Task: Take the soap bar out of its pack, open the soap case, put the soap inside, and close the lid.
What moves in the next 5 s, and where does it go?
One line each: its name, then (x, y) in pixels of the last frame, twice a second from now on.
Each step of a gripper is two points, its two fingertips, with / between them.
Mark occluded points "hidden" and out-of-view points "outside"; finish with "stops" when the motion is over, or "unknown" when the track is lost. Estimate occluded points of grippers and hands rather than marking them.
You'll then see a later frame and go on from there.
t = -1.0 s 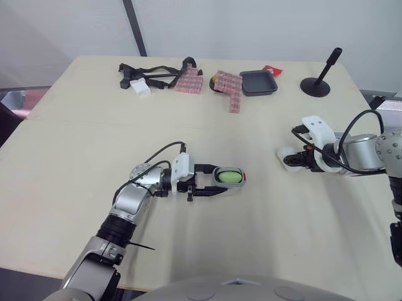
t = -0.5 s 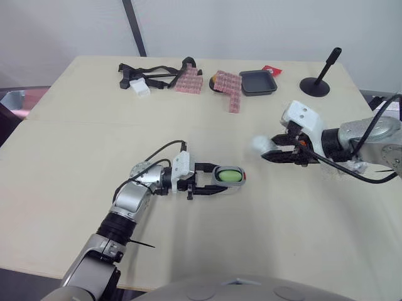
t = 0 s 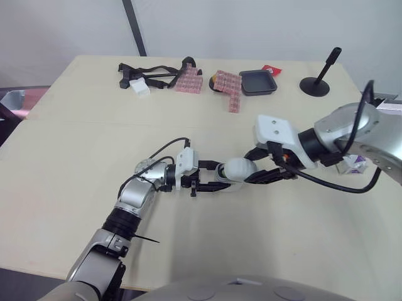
white soap case lid: (240, 169) (233, 167) (230, 168) stops
right gripper: (241, 160)/(244, 181) (233, 158)/(236, 177) (230, 159)/(233, 177) (228, 159)/(231, 177) (228, 159)/(231, 177) (229, 160)/(232, 180) (234, 162)/(236, 193) (249, 162)/(245, 189) (268, 165)/(260, 186) (273, 166)/(265, 179) (257, 160)/(252, 168)

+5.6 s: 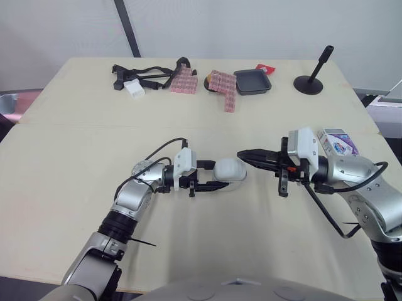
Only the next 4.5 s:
white soap case lid: (230, 169) (230, 169) (229, 169) (229, 169) (228, 168) (227, 166) (224, 165) (218, 166) stops
white soap case body with grey rim: (229, 176) (229, 176) (229, 176) (228, 176) (227, 175) (226, 174) (223, 176) (217, 185) stops
left gripper: (229, 166)/(229, 184) (229, 166)/(229, 183) (228, 166)/(229, 183) (227, 165)/(228, 182) (227, 165)/(228, 182) (226, 164)/(227, 180) (223, 166)/(224, 180) (218, 172)/(218, 183) (219, 175)/(220, 182) (222, 178)/(224, 180)
right gripper: (237, 153)/(237, 155) (231, 160)/(230, 162) (229, 161)/(228, 162) (227, 158)/(227, 160) (230, 154)/(229, 155) (239, 151)/(238, 160) (249, 159)/(246, 183) (251, 164)/(249, 198) stops

